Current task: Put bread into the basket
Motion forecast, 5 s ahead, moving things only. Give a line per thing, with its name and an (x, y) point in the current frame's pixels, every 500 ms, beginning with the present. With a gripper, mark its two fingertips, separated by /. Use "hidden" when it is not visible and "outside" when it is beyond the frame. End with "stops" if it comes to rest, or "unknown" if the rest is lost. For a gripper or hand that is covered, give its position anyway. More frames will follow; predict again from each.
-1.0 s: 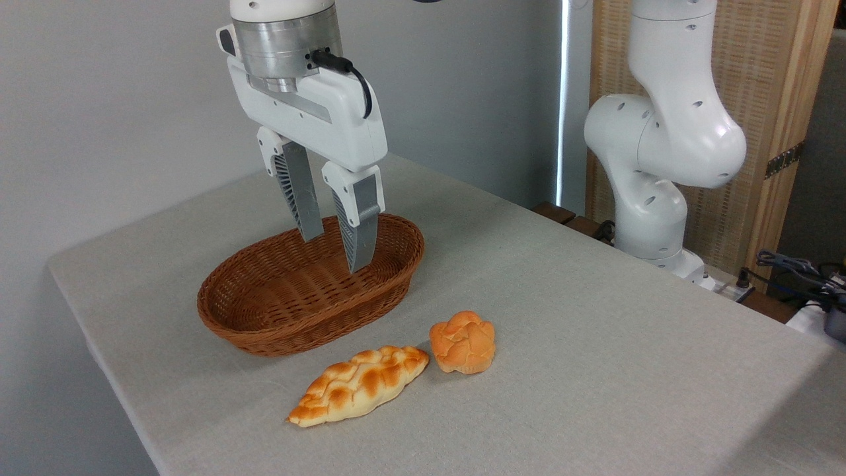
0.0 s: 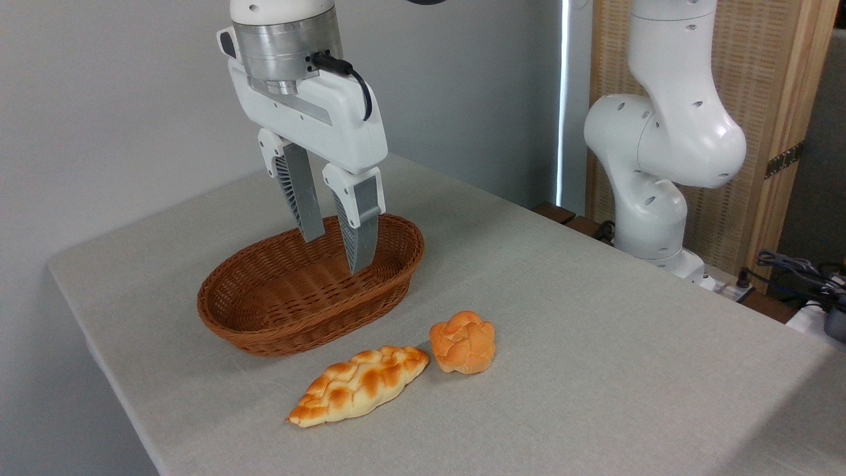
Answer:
robot gripper: (315, 239)/(361, 271) (316, 240)/(362, 272) (317, 241)/(363, 273) (324, 249)/(368, 282) (352, 283)/(393, 322) (372, 318)/(411, 362) (363, 336)/(401, 381) (356, 343)/(389, 386) (360, 351)/(386, 393) (365, 358)/(385, 399) (370, 362)/(387, 403)

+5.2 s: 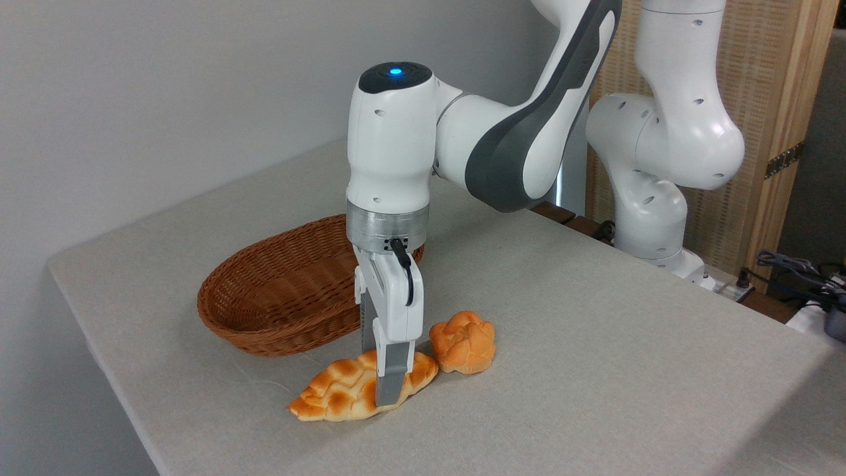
long braided bread: (362, 387) (362, 386) (337, 336) (303, 266) (294, 266) (293, 275) (309, 288) (318, 297) stops
robot gripper: (373, 364)/(387, 405) (374, 370)/(383, 395) (349, 318)/(361, 341) (309, 243)/(326, 264) (297, 243)/(315, 264) (292, 250)/(316, 276) (288, 248)/(319, 279) (294, 247)/(329, 277) (307, 246)/(346, 274) stops

